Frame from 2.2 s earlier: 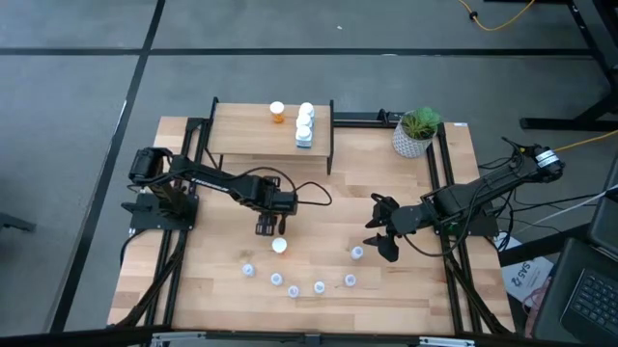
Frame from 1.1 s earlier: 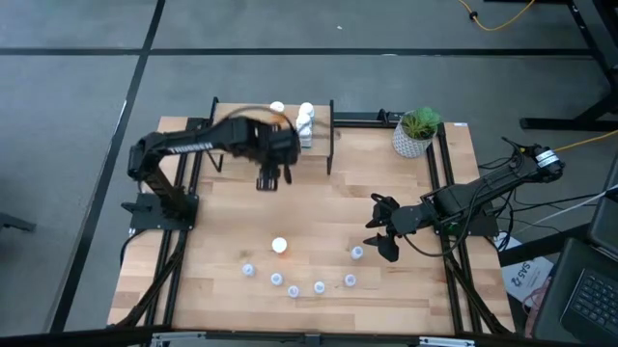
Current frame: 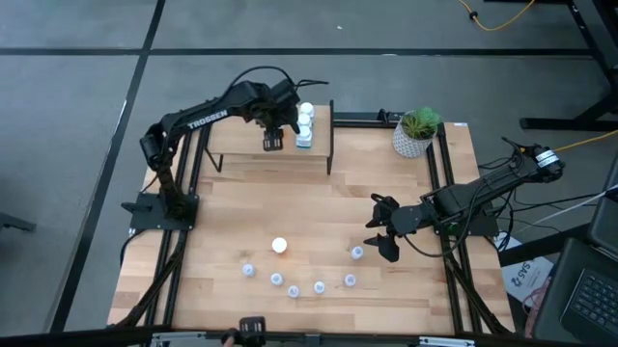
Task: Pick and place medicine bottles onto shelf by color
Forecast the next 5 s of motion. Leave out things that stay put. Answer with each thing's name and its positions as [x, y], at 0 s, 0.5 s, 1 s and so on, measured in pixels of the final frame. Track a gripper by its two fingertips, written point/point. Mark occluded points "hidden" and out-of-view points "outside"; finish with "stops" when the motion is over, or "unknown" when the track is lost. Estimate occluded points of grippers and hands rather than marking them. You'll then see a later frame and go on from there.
robot's left gripper: [279, 121]/[280, 133] [278, 120]/[279, 133] [277, 121]/[278, 134] [277, 121]/[278, 134] [276, 122]/[278, 136] [277, 124]/[279, 140] [277, 113]/[280, 135] [272, 127]/[273, 150] [277, 148]/[274, 170] [277, 141]/[276, 161] [278, 132]/[277, 153]

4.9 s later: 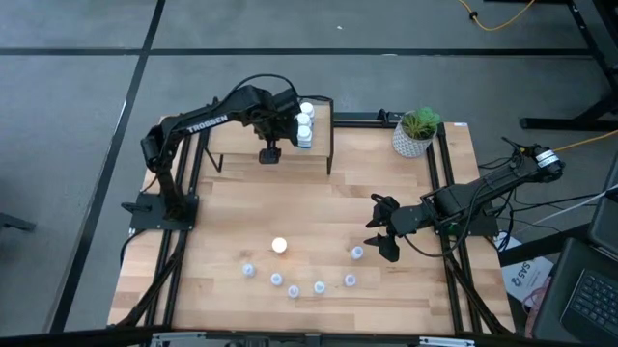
robot's left gripper: [279, 134]/[278, 154] [271, 144]/[273, 165] [282, 178]/[281, 202] [280, 215]/[278, 238] [279, 230]/[279, 253] [281, 237]/[279, 261] [282, 234]/[282, 257] [281, 233]/[283, 255] [280, 235]/[282, 253] [282, 238]/[283, 251] [281, 198]/[284, 210]

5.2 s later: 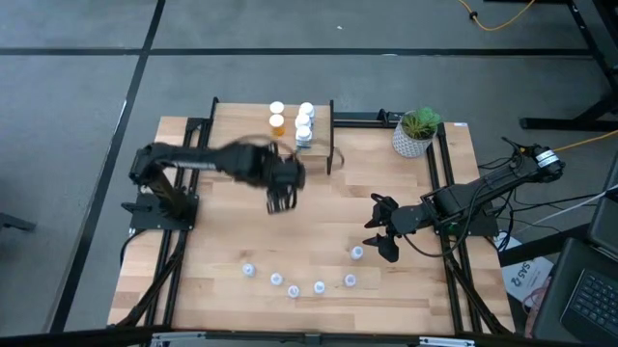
robot's left gripper: [281, 174]/[284, 186] [274, 135]/[277, 147] [277, 132]/[280, 143] [277, 131]/[280, 143] [276, 129]/[279, 141] [276, 127]/[280, 142] [276, 124]/[280, 143] [273, 125]/[278, 145] [274, 181]/[272, 203] [265, 221]/[259, 244] [256, 237]/[251, 261]

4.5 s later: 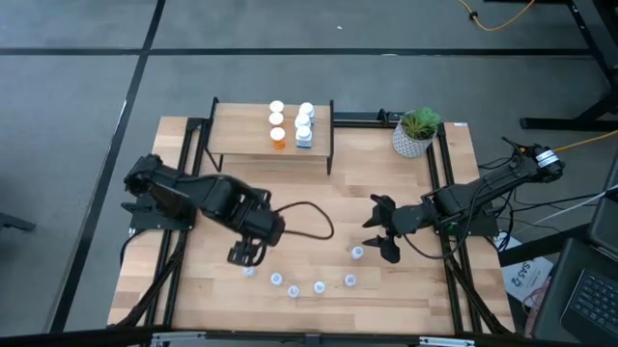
small pale blue bottle: [356, 253] [356, 253] [356, 253] [356, 253] hidden hidden hidden hidden hidden hidden [309, 206]
robot's left gripper: [264, 223]/[258, 246] [255, 238]/[250, 262] [252, 242]/[248, 267] [252, 241]/[249, 266] [252, 242]/[249, 266] [250, 244]/[247, 269] [250, 244]/[248, 269] [250, 244]/[248, 269] [251, 244]/[248, 269] [247, 246]/[242, 271] [244, 250]/[239, 275]
robot's right gripper: [363, 244]/[363, 228] [357, 243]/[359, 229] [363, 255]/[362, 240] [368, 261]/[363, 243] [363, 263]/[359, 245] [364, 265]/[361, 248] [359, 262]/[356, 244] [359, 260]/[356, 243] [355, 257]/[354, 248] [331, 239]/[330, 230] [316, 190]/[317, 180]

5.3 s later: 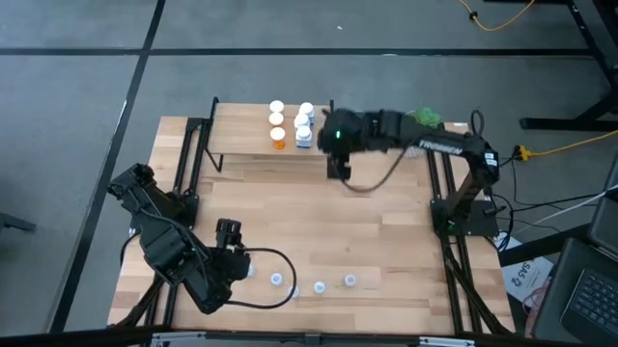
small pale blue bottle: hidden [337, 107] [328, 147] [304, 175] [288, 194] [286, 195] [284, 197] [281, 197] [269, 184] [251, 148] [245, 134]
robot's left gripper: [245, 249]/[239, 274] [253, 236]/[250, 261] [264, 209]/[263, 234] [251, 189]/[252, 215] [261, 178]/[264, 203] [279, 183]/[279, 206] [283, 188]/[283, 210] [282, 196]/[282, 205] [273, 180]/[274, 189] [244, 147]/[247, 156] [248, 129]/[254, 134]
robot's right gripper: [325, 153]/[326, 143] [338, 111]/[340, 103] [331, 148]/[331, 140] [306, 200]/[303, 190] [285, 201]/[282, 190] [283, 204]/[281, 193] [282, 204]/[280, 193] [282, 205]/[280, 192] [313, 205]/[313, 192] [360, 191]/[364, 179] [370, 186]/[377, 175]

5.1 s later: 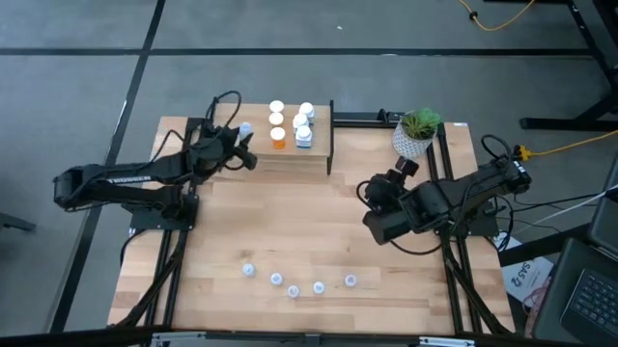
robot's left gripper: [246, 128]/[253, 132] [246, 128]/[252, 132] [253, 129]/[259, 133] [253, 123]/[261, 128] [251, 121]/[261, 126] [259, 123]/[268, 131] [260, 224]/[256, 236] [268, 254]/[264, 268] [274, 276]/[270, 288] [279, 272]/[276, 284] [280, 271]/[277, 283]
robot's right gripper: [371, 187]/[377, 176] [371, 186]/[377, 175] [370, 185]/[377, 174] [370, 185]/[377, 174] [370, 185]/[377, 174] [370, 189]/[377, 178] [371, 194]/[378, 182] [369, 199]/[376, 188] [364, 231]/[368, 219] [370, 247]/[373, 234] [370, 249]/[373, 236]

